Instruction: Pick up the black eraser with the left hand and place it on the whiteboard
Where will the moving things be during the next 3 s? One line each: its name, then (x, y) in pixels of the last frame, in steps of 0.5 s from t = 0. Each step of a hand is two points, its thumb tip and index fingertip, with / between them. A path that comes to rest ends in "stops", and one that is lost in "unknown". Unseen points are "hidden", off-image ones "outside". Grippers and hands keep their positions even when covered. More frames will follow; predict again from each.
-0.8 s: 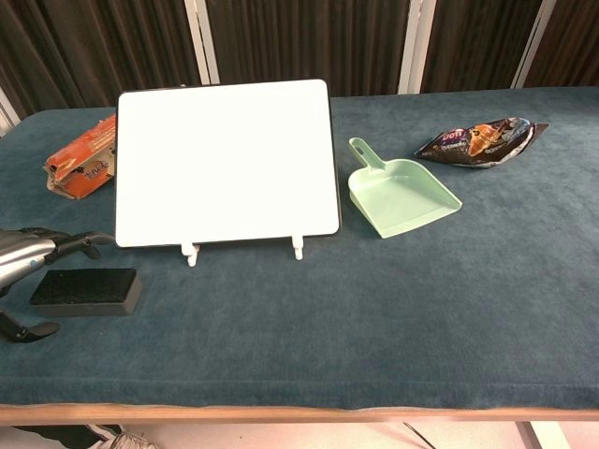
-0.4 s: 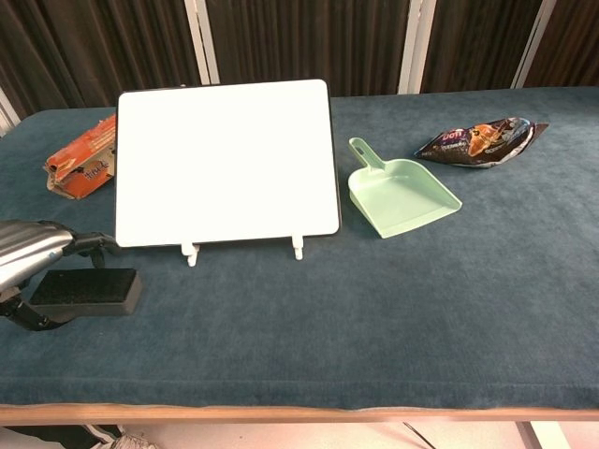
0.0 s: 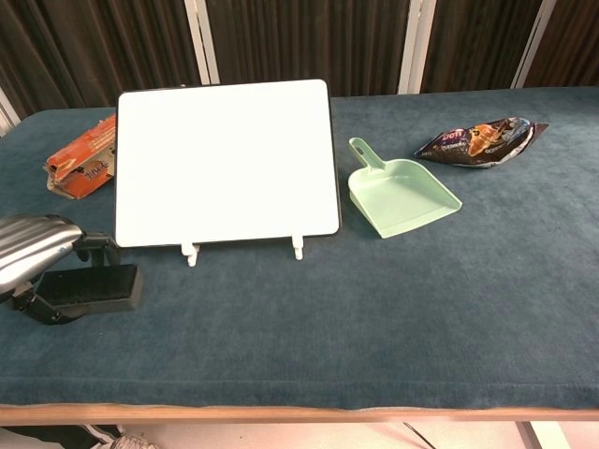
black eraser: (87, 290) (65, 207) (125, 101) (158, 110) (176, 120) (175, 127) (175, 127)
left robot hand: (84, 311)/(115, 263) (67, 232)/(87, 176) (125, 133)/(139, 63) (161, 135)/(172, 81) (182, 142)/(194, 88) (177, 155)/(194, 75) (169, 162)/(187, 65)

